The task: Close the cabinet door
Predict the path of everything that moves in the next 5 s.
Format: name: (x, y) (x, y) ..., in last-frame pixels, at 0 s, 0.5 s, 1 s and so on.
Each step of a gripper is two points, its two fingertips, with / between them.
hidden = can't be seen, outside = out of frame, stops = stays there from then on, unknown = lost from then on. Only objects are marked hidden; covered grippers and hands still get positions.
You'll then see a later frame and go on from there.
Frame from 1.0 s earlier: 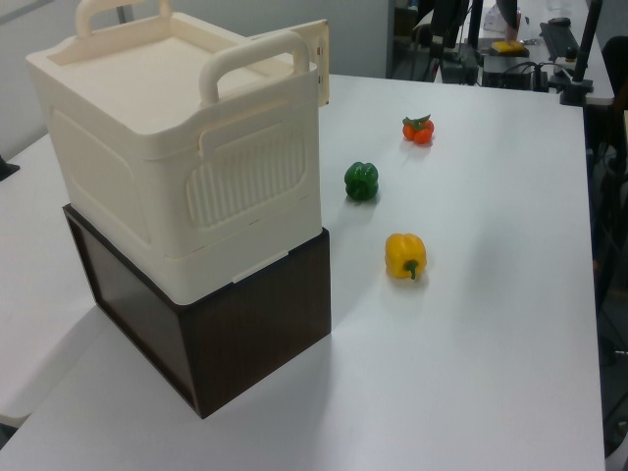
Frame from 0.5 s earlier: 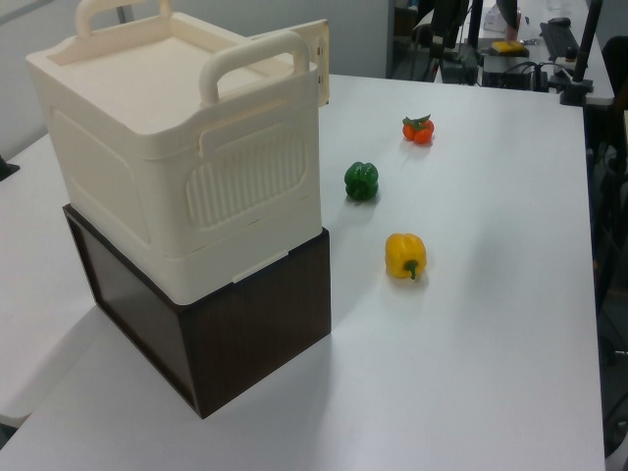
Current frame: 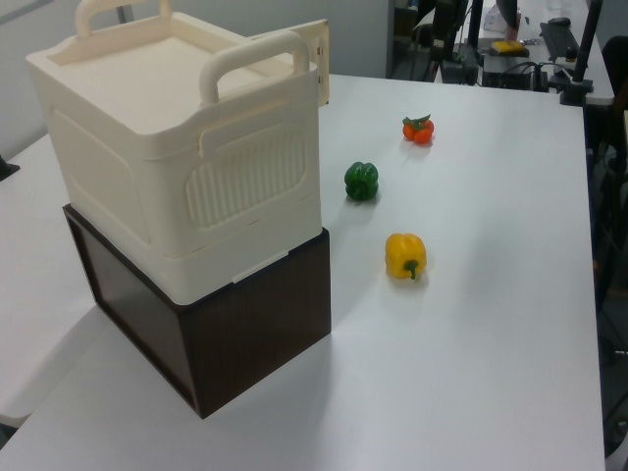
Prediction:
cream cabinet door: (261, 78) (261, 78) (261, 78) (261, 78) (261, 78) (261, 78) (267, 82) (271, 85) (275, 93) (269, 103) (259, 111)
gripper: (448, 54)/(438, 62) (436, 57)/(436, 57) (383, 31)/(383, 31) (343, 9)/(342, 9) (318, 25)/(318, 25) (308, 34)/(308, 33) (313, 52)/(312, 52) (320, 69)/(320, 69) (314, 85)/(314, 85) (307, 100)/(307, 100) (304, 115)/(303, 115)

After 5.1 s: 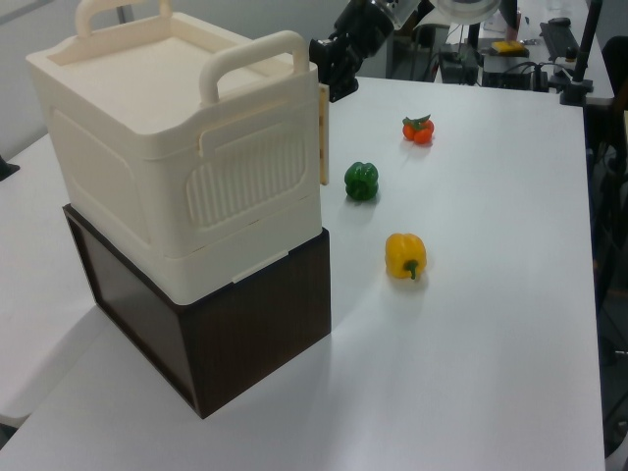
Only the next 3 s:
gripper: (300, 116)/(300, 116) (288, 122)/(288, 122) (284, 122)/(284, 122) (339, 117)/(338, 116) (431, 92)/(414, 96) (472, 63)/(450, 76) (459, 48)/(446, 61)

